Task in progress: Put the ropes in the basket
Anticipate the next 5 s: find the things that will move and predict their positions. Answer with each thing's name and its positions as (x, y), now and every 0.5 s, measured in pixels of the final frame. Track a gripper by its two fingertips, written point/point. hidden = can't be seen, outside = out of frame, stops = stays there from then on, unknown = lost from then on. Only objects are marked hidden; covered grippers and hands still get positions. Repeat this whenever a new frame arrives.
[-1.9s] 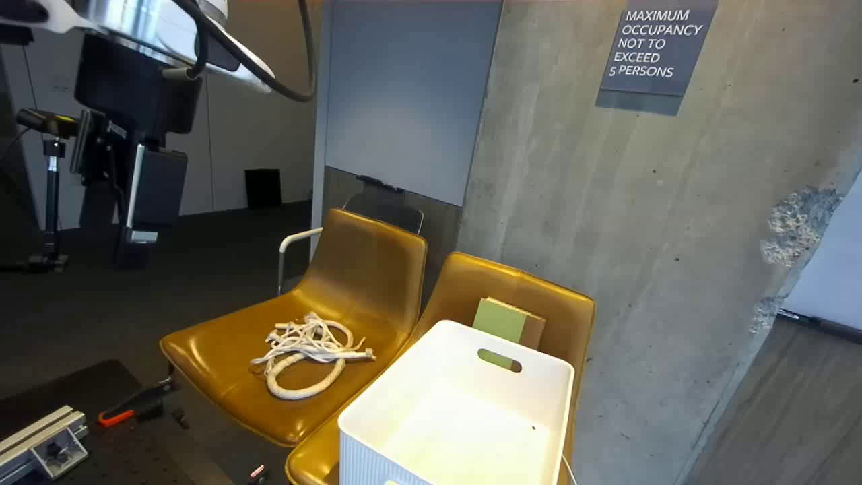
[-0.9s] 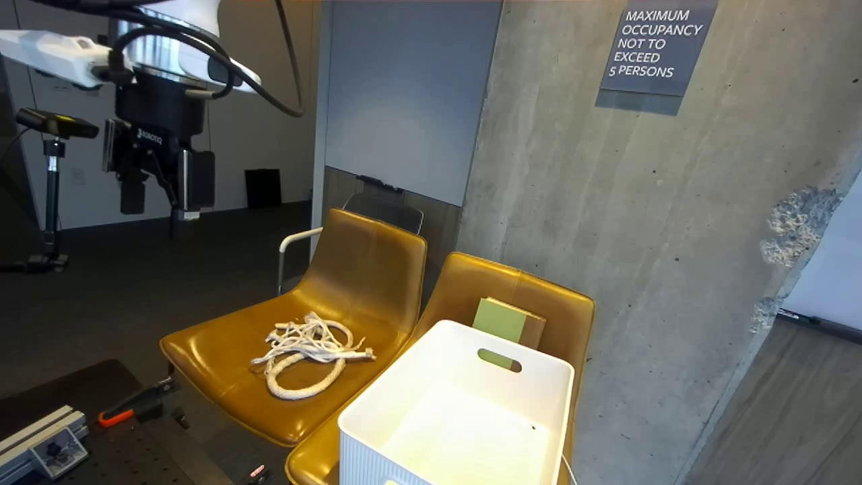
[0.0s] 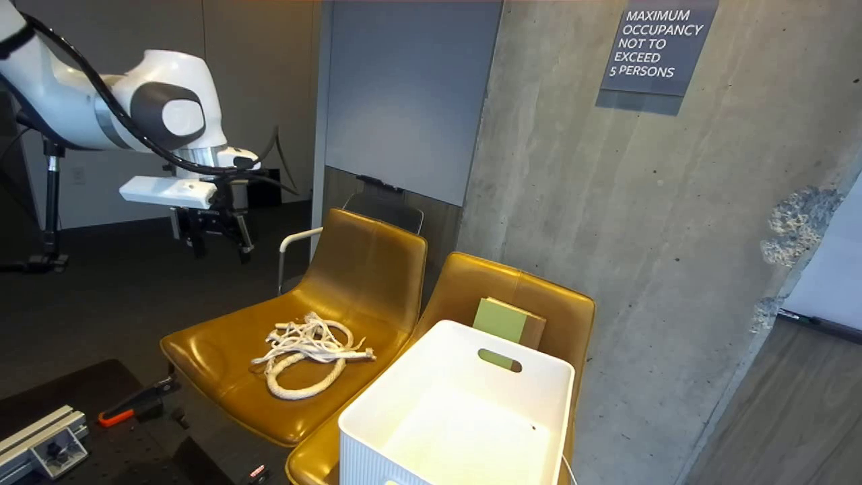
bundle of white ropes: (310, 354) (310, 354) (310, 354) (310, 360) (310, 365) (317, 361) (350, 318) (384, 276) (439, 237) (510, 211) (544, 227)
gripper: (246, 260)/(205, 255) (284, 275)/(247, 276) (326, 312)/(293, 314) (337, 341)/(305, 345) (334, 349)/(315, 351) (332, 359)/(330, 359) (347, 313)/(347, 313) (386, 244)/(386, 244) (468, 184)/(468, 184) (545, 152)/(545, 152) (574, 161)/(574, 161)

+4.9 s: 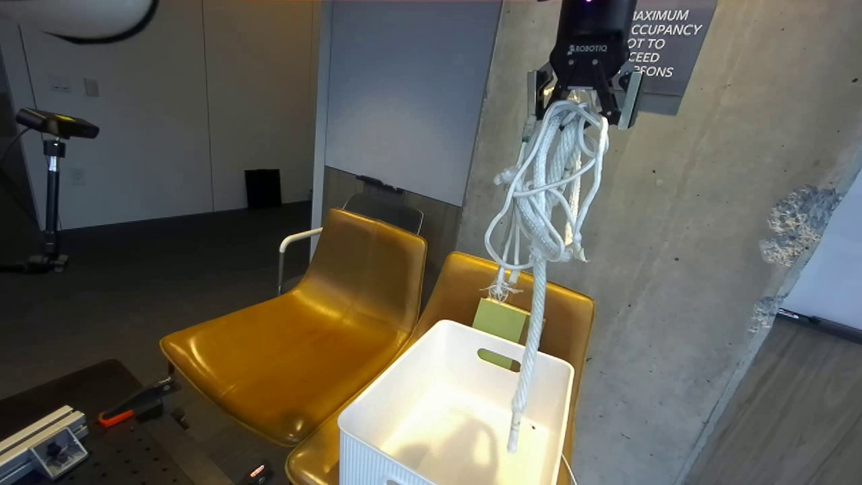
bundle of white ropes: (550, 218) (529, 251) (510, 274) (502, 320) (493, 377) (465, 408) (430, 429) (417, 433) (414, 430) (416, 429) (419, 434)
gripper: (572, 153)/(572, 153) (563, 207)/(563, 207) (531, 225)/(531, 225) (525, 274)/(525, 274) (506, 349)/(506, 349) (476, 376)/(476, 376) (450, 395)/(426, 384) (470, 344)/(415, 325) (457, 286)/(404, 271) (476, 273)/(426, 262) (483, 323)/(434, 314)

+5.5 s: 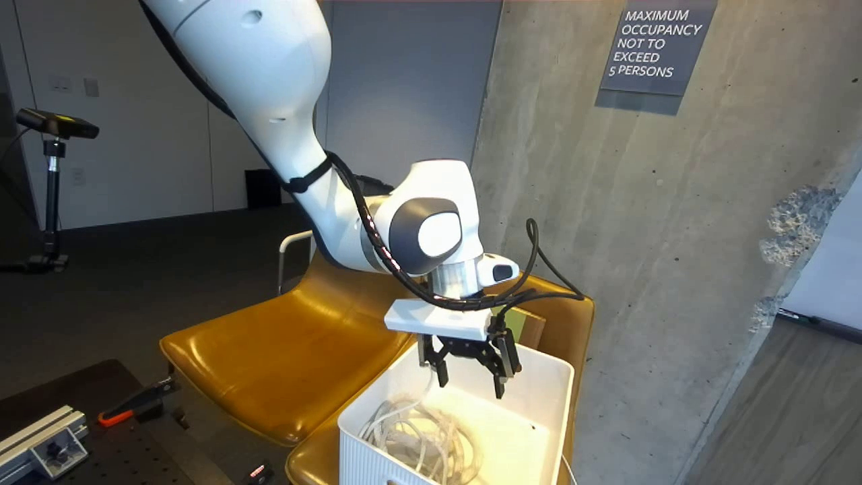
gripper: (498, 393)/(447, 383) (508, 436)/(453, 427) outside/(455, 476) outside/(452, 481) (511, 477)/(450, 474) outside outside (535, 475)/(470, 477) (534, 483)/outside outside outside

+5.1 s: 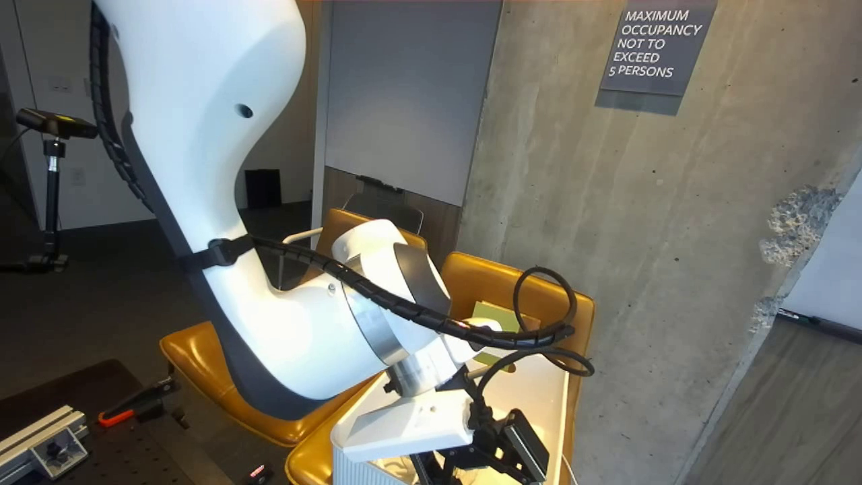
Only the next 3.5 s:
gripper: outside outside (506, 473)/(443, 478) (428, 375)/(375, 376) (369, 335)/(320, 321) (372, 324)/(322, 308) stops

